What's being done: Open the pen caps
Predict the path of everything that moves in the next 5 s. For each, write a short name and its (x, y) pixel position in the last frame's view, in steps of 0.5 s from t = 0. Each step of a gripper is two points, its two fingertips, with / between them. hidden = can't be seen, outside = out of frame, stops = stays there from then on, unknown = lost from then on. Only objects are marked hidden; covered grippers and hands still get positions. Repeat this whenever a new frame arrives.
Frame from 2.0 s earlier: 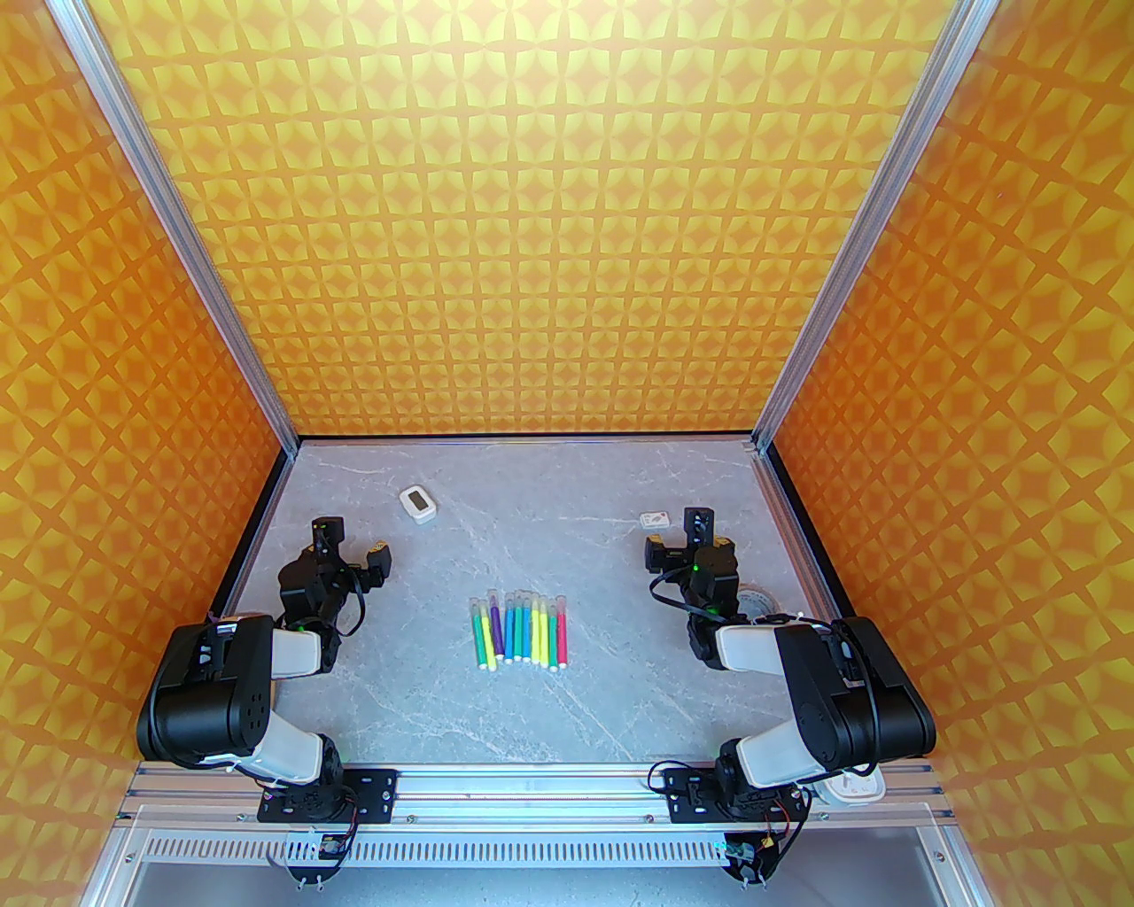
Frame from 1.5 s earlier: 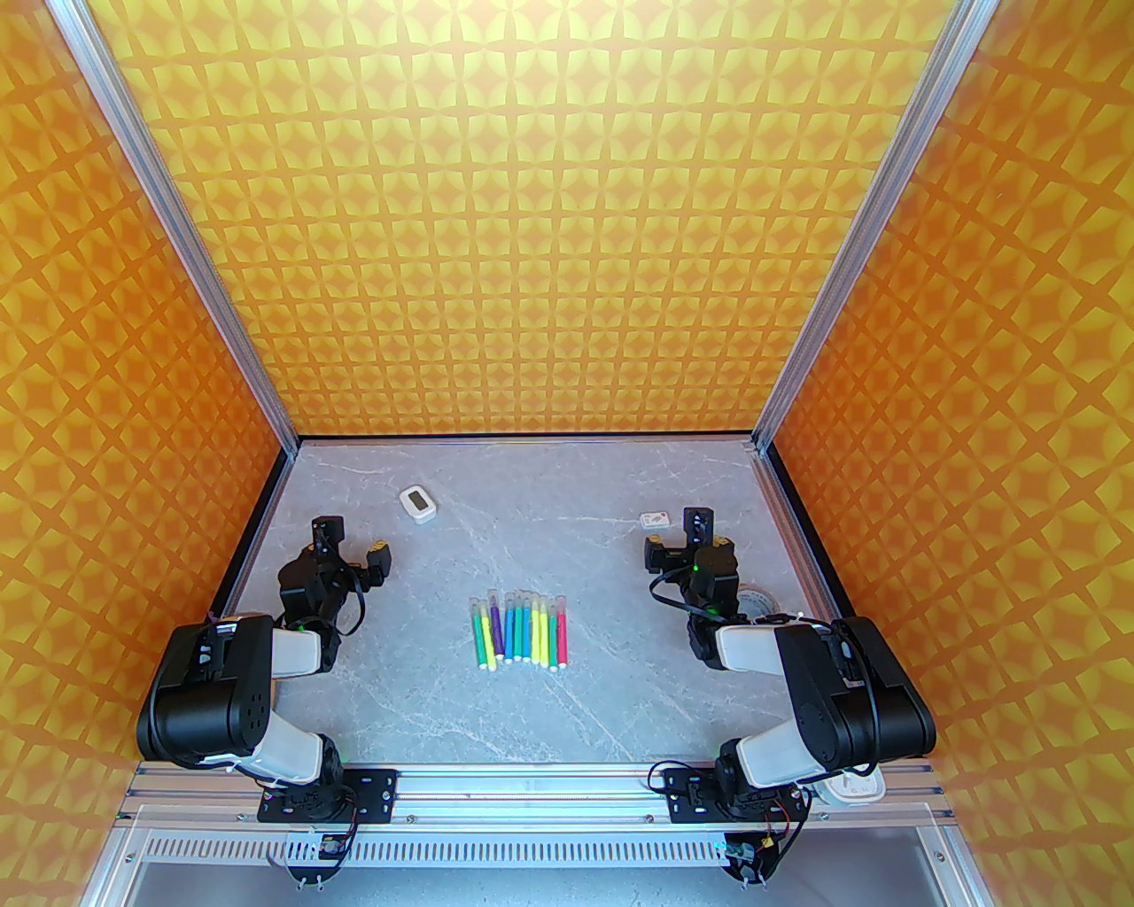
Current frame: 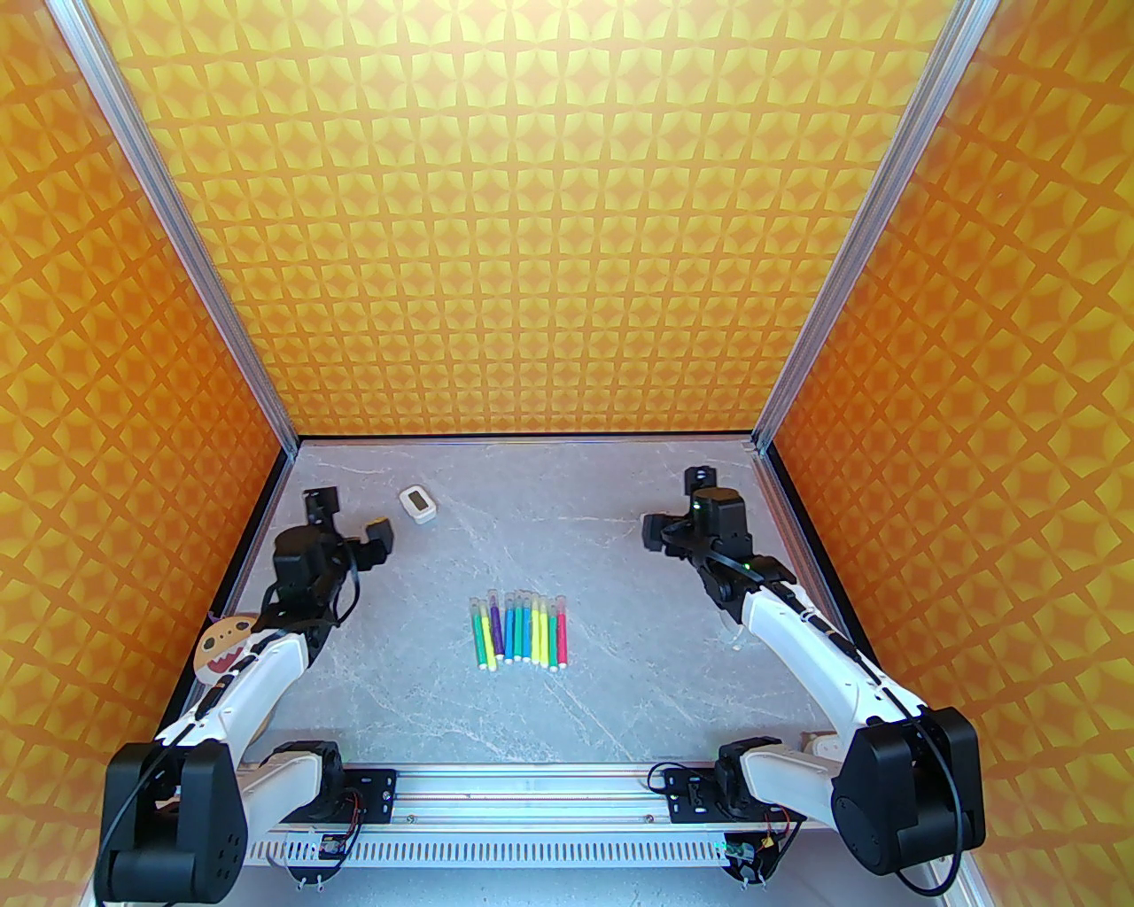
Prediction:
pink marker pen: (562, 634) (562, 634) (562, 634) (562, 634) (563, 634) (564, 634) (565, 634) (565, 633) (566, 631) (571, 619) (562, 599)
left gripper: (386, 521)/(374, 523) (408, 536)/(396, 536) (418, 549)/(408, 549) (423, 557)/(415, 557) (423, 557)/(415, 557) (423, 558)/(414, 558) (422, 556)/(413, 556) (422, 555)/(413, 555) (422, 554)/(414, 554) (427, 553)/(417, 553) (440, 551)/(430, 551)
right gripper: (649, 519)/(661, 519) (612, 559)/(625, 556) (576, 598)/(590, 595) (555, 624)/(569, 620) (555, 629)/(569, 625) (555, 633)/(570, 629) (557, 634)/(572, 631) (558, 634)/(572, 631) (561, 633)/(571, 629) (566, 623)/(575, 619) (559, 606)/(567, 602)

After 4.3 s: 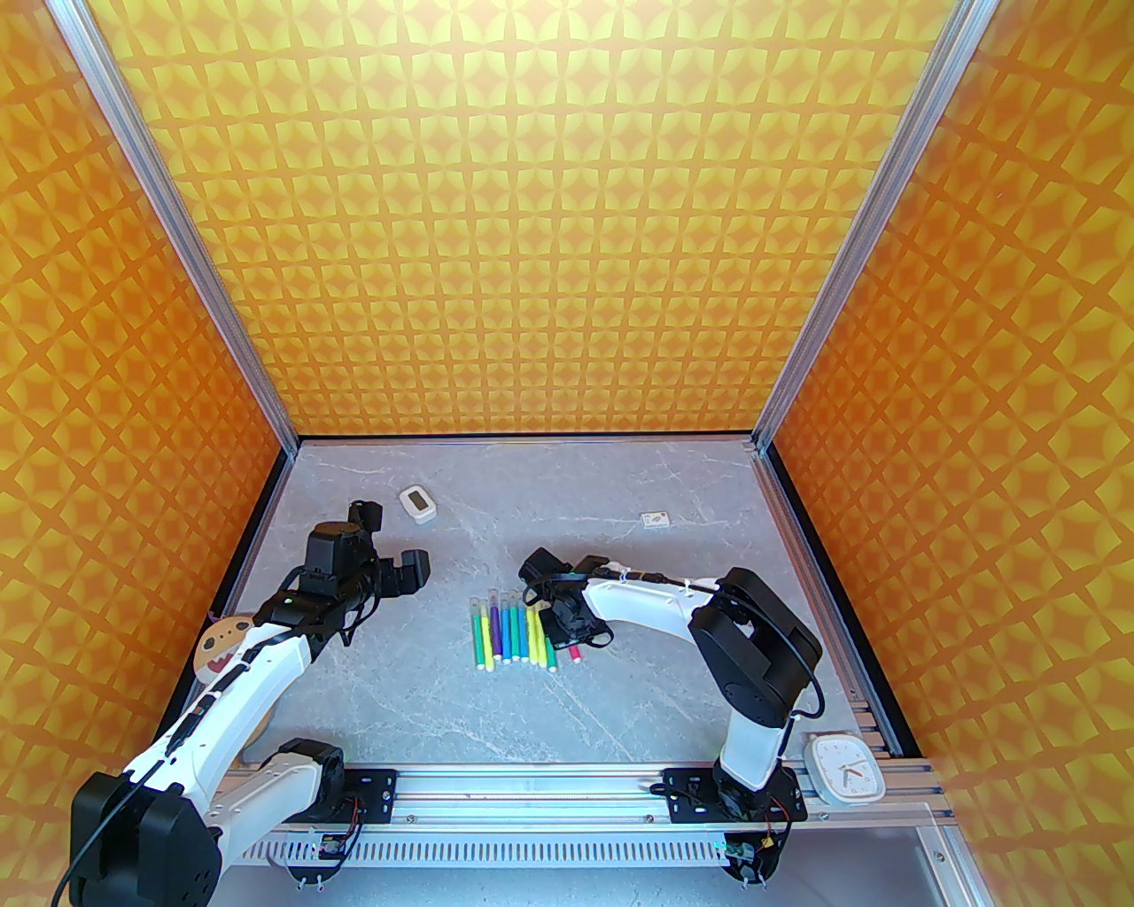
pink marker pen: (567, 629) (576, 604) (540, 591) (515, 584) (505, 587) stops
left gripper: (423, 554)/(415, 554) (432, 551)/(422, 551) (451, 551)/(442, 552) (467, 551)/(458, 553) (477, 551)/(470, 555) (484, 551)/(477, 557) stops
right gripper: (562, 631)/(571, 627) (572, 611)/(581, 608) (538, 598)/(546, 594) (513, 591)/(521, 587) (504, 594)/(511, 590) stops

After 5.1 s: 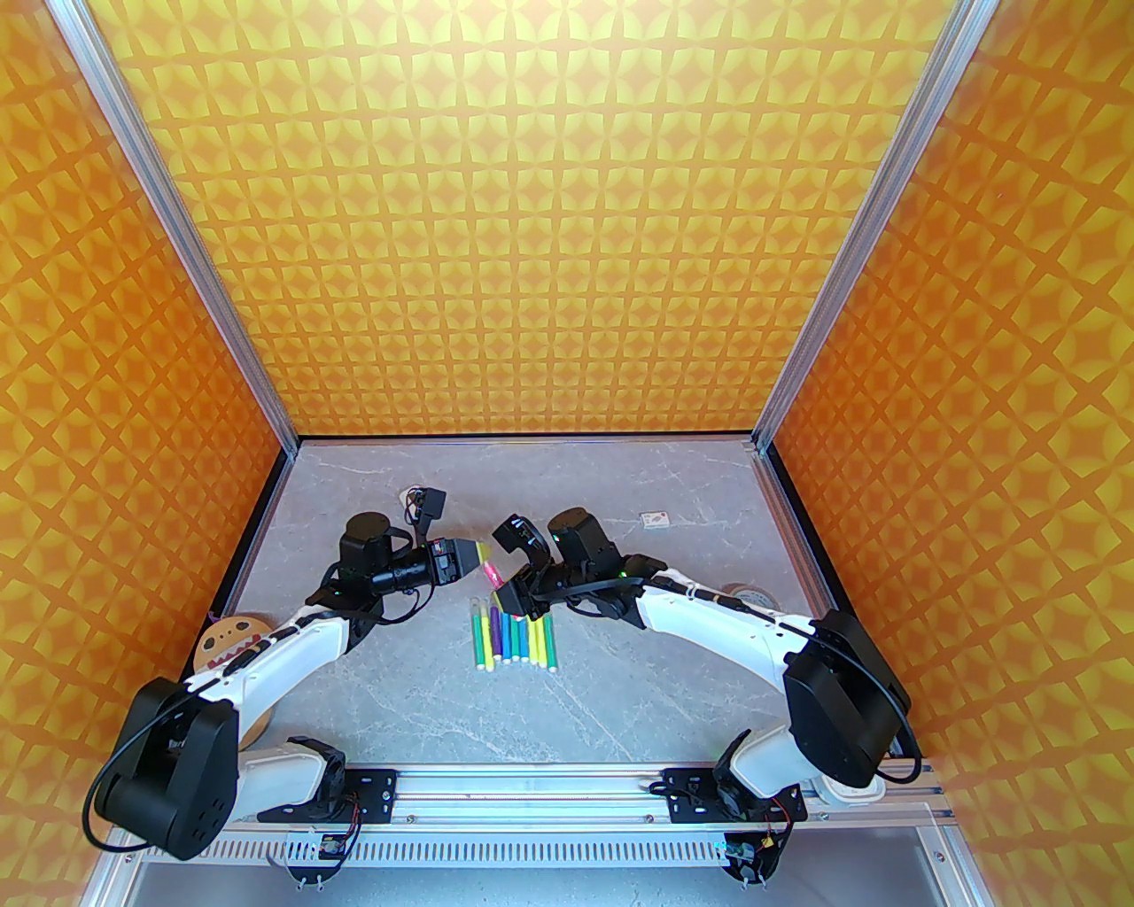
pink marker pen: (503, 590) (536, 573) (569, 557) (602, 540) (614, 544) (625, 547) (636, 551) stops
left gripper: (484, 553)/(484, 558) (459, 551)/(458, 556) (434, 549)/(433, 553) (409, 547)/(408, 551) (403, 545)/(401, 549) (396, 543)/(395, 546) (390, 540)/(388, 544) (394, 540)/(387, 544) (399, 539)/(386, 541) (408, 526)/(395, 528) (423, 539)/(413, 540)
right gripper: (501, 599)/(508, 595) (535, 583)/(542, 579) (568, 567)/(576, 563) (601, 551)/(610, 547) (611, 552)/(620, 549) (622, 553)/(631, 550) (633, 554)/(641, 551) (630, 556)/(643, 551) (625, 553)/(640, 548) (606, 556)/(620, 551) (565, 604)/(579, 599)

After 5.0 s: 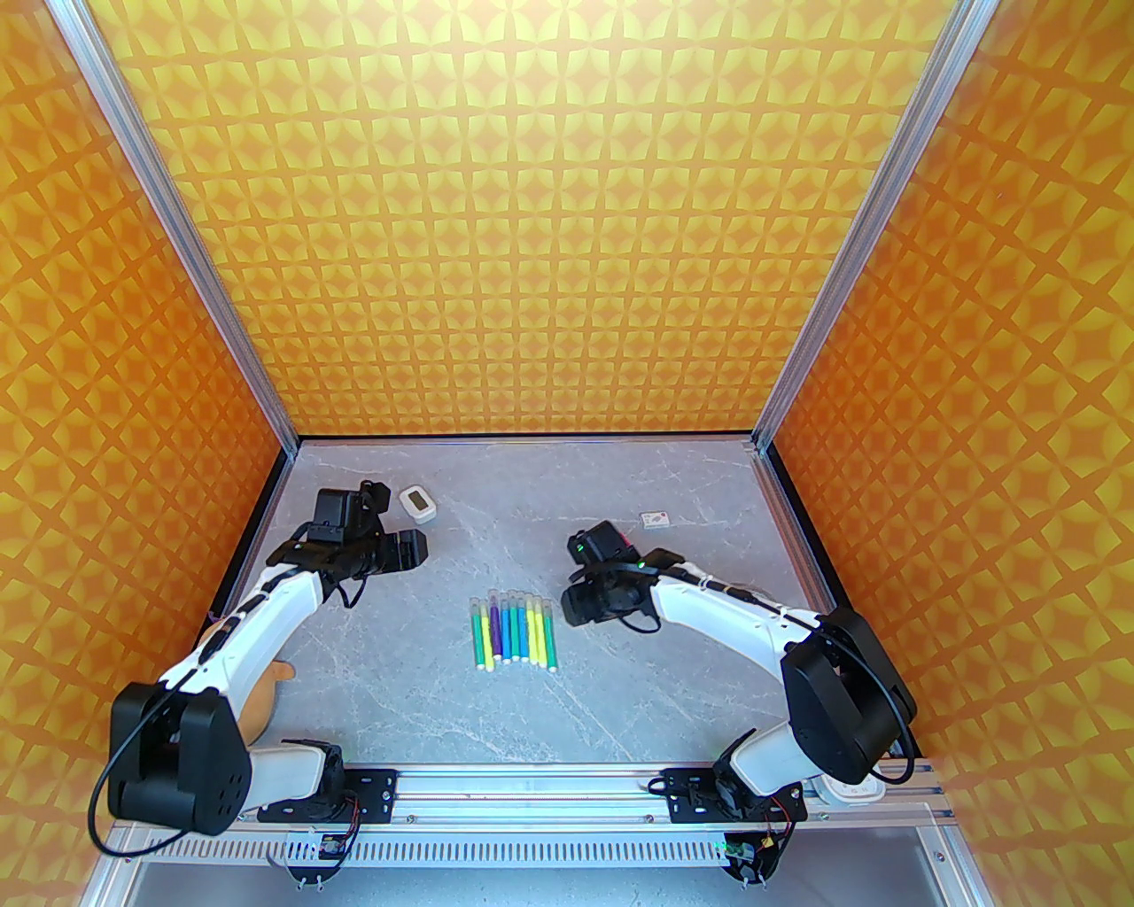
green marker pen: (549, 636) (549, 636) (549, 636) (553, 636) (555, 636) (558, 631) (546, 611) (533, 592) (527, 591) (520, 590) (514, 590)
clear cap of green pen: (546, 608) hidden hidden hidden hidden hidden hidden (519, 562) (513, 561) (506, 560) (500, 560)
left gripper: (423, 539)/(413, 540) (420, 546)/(409, 547) (420, 546)/(409, 547) (420, 546)/(409, 547) (418, 546)/(408, 547) (420, 547)/(409, 549) (448, 547)/(439, 550) (477, 547)/(468, 551) (485, 549)/(478, 553) (494, 550)/(488, 556) (503, 551)/(498, 558)
right gripper: (565, 604)/(579, 599) (542, 629)/(556, 624) (542, 638)/(556, 632) (546, 640)/(560, 634) (551, 636)/(560, 632) (553, 631)/(562, 627) (542, 614)/(551, 610) (532, 597)/(540, 593) (525, 596)/(533, 592) (519, 595)/(526, 591) (512, 593)/(519, 590)

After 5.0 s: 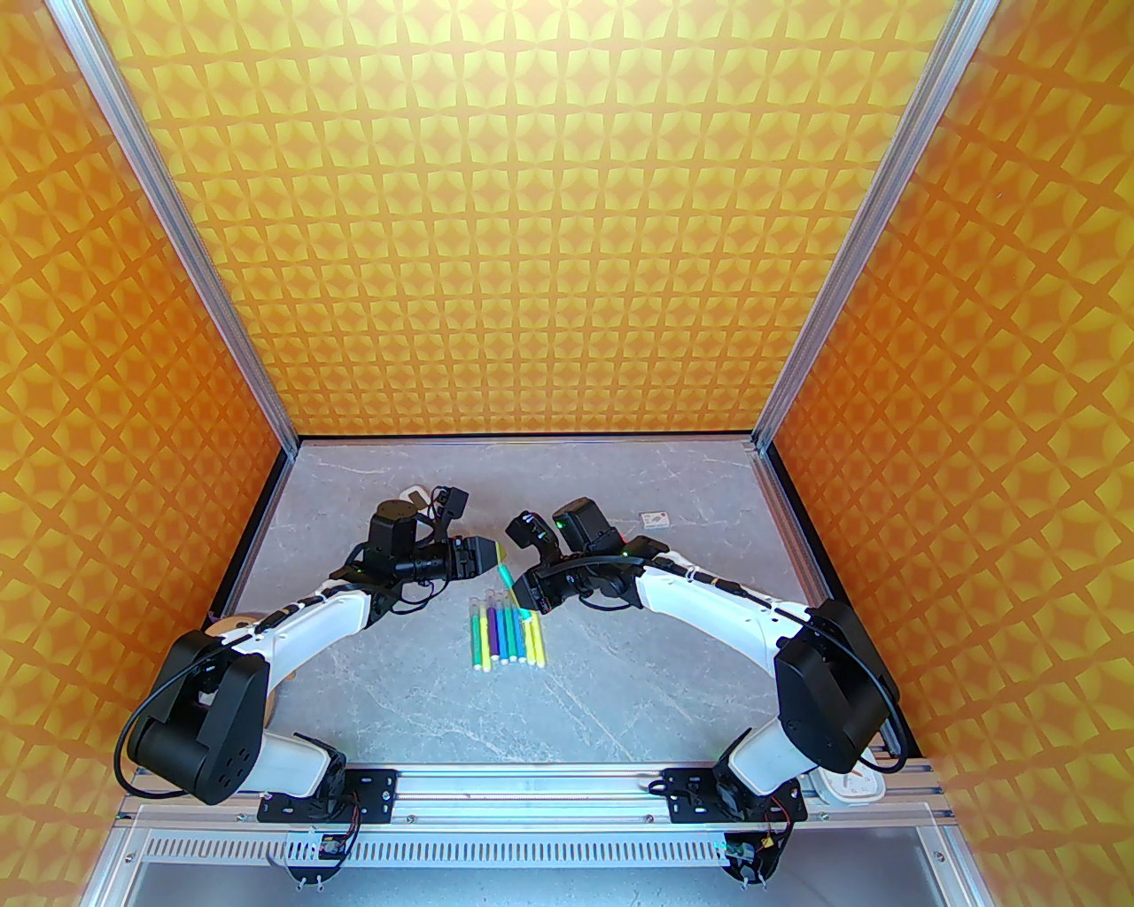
green marker pen: (514, 590) (514, 587) (516, 583) (520, 583) (522, 584) (520, 582) (522, 591) (544, 609) (570, 593) (596, 568) (610, 559)
clear cap of green pen: (500, 560) (501, 557) (502, 552) (504, 551) (504, 552) (499, 550) (487, 532) (458, 504) hidden hidden hidden
left gripper: (503, 551)/(498, 558) (503, 550)/(499, 557) (502, 546)/(501, 552) (503, 545)/(503, 551) (504, 547)/(504, 552) (497, 543)/(497, 548) (485, 525)/(485, 530) (456, 497)/(456, 502) (438, 509)/(437, 514) (422, 533)/(421, 537) (414, 544)/(412, 548)
right gripper: (512, 593)/(519, 590) (512, 592)/(519, 589) (514, 591)/(521, 587) (519, 591)/(526, 588) (523, 593)/(530, 590) (523, 593)/(530, 590) (528, 605)/(535, 601) (547, 619)/(554, 615) (570, 601)/(578, 598) (595, 575)/(603, 572) (608, 566)/(617, 563)

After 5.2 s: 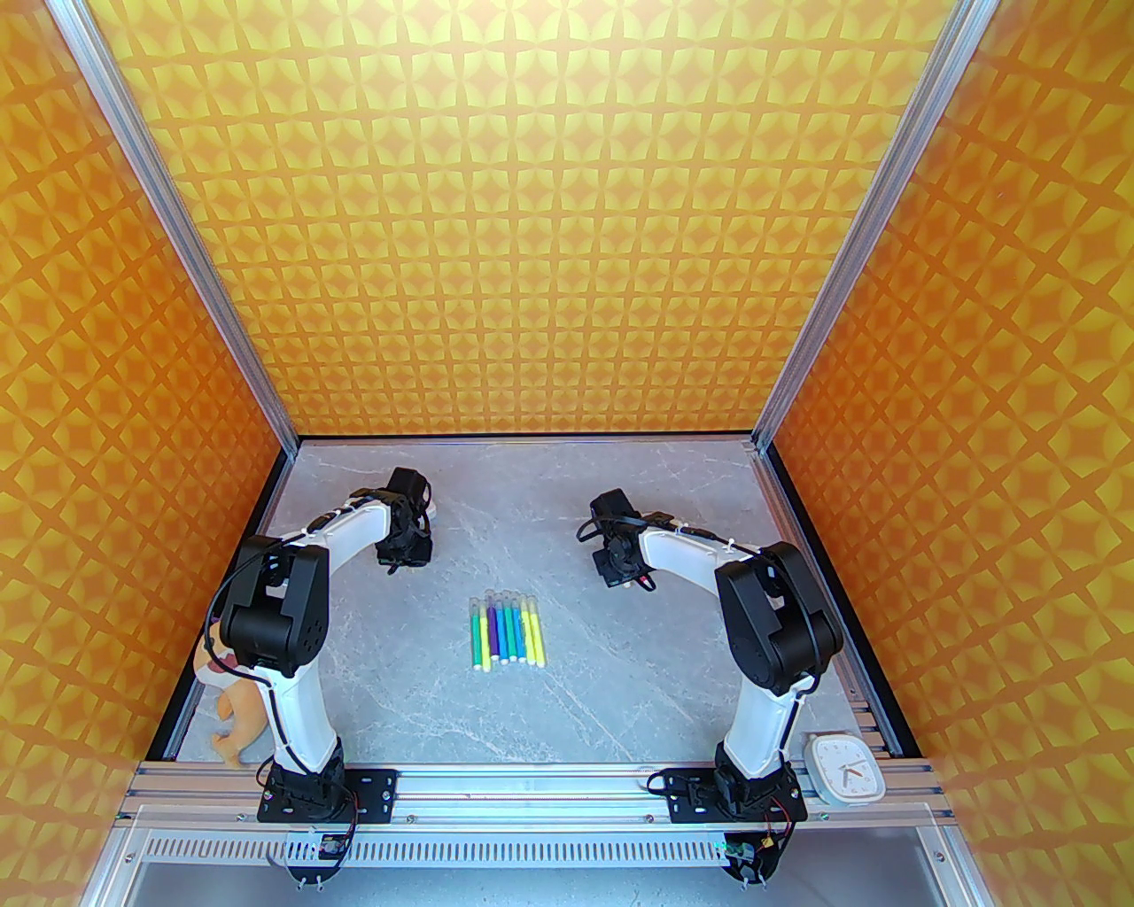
right gripper: (611, 567)/(620, 563) (615, 567)/(624, 563) (617, 567)/(626, 563) (615, 569)/(631, 563) (612, 565)/(628, 560) (608, 560)/(624, 554) (569, 595)/(583, 590) (546, 620)/(560, 615) (532, 627)/(547, 622) stops

